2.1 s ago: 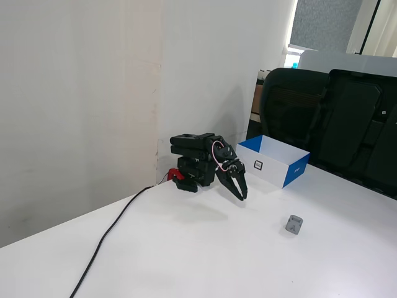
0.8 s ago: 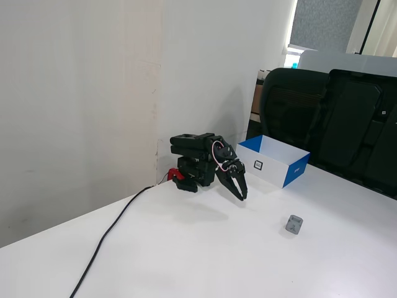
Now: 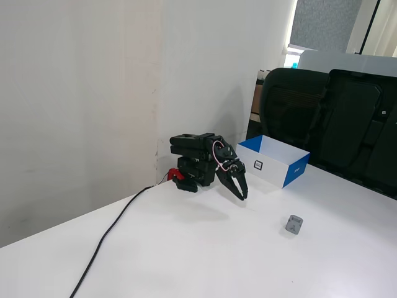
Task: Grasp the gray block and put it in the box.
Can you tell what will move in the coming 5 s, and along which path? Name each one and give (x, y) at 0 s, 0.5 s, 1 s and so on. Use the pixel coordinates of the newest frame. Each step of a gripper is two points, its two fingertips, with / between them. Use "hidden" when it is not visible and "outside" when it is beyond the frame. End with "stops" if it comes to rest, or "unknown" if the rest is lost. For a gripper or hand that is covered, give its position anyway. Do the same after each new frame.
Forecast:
black robot gripper: (243, 200)/(246, 198) (236, 199)/(239, 197) (237, 190)/(240, 189) (240, 184)/(243, 183) (244, 188)/(248, 186) (250, 194)/(254, 193) (259, 195)/(268, 195) (269, 195)/(288, 196) (276, 199)/(300, 200) (282, 204)/(308, 206) (282, 211)/(307, 216)

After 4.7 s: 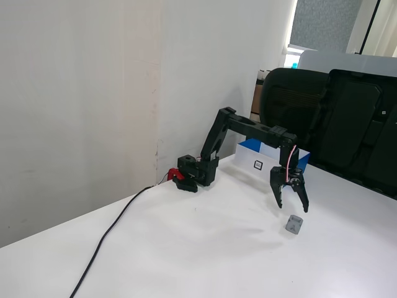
gray block: (294, 224) (294, 224) (291, 224) (288, 221) (285, 212) (284, 182) (280, 159) (276, 150) (276, 143) (276, 138) (275, 135)
black robot gripper: (280, 207)/(306, 212) (283, 214)/(308, 219) (281, 219)/(302, 226) (280, 219)/(297, 225) (277, 211)/(292, 218) (276, 182)/(292, 185) (273, 161)/(288, 160) (270, 153)/(284, 150) (270, 148)/(282, 142) (271, 143)/(281, 137) (271, 140)/(279, 133)

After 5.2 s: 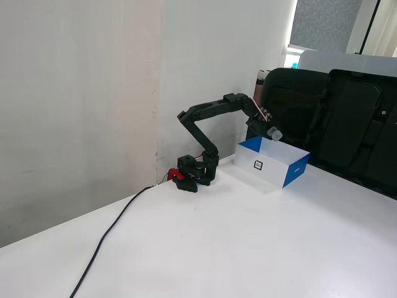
gray block: (275, 133) (272, 138) (276, 145) hidden hidden hidden hidden hidden hidden hidden hidden
black robot gripper: (271, 139)/(279, 132) (269, 143)/(277, 137) (274, 150)/(280, 143) (274, 150)/(282, 145) (276, 152)/(281, 149) (277, 155)/(280, 153) (275, 156)/(278, 154) (271, 155)/(274, 153) (267, 159)/(270, 158) (265, 165)/(268, 163) (261, 176)/(264, 174)

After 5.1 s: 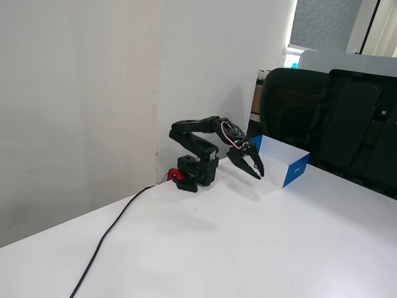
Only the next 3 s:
black robot gripper: (260, 179)/(263, 176) (254, 189)/(257, 187) (249, 198)/(251, 195) (246, 199)/(249, 197) (241, 202)/(244, 200) stops

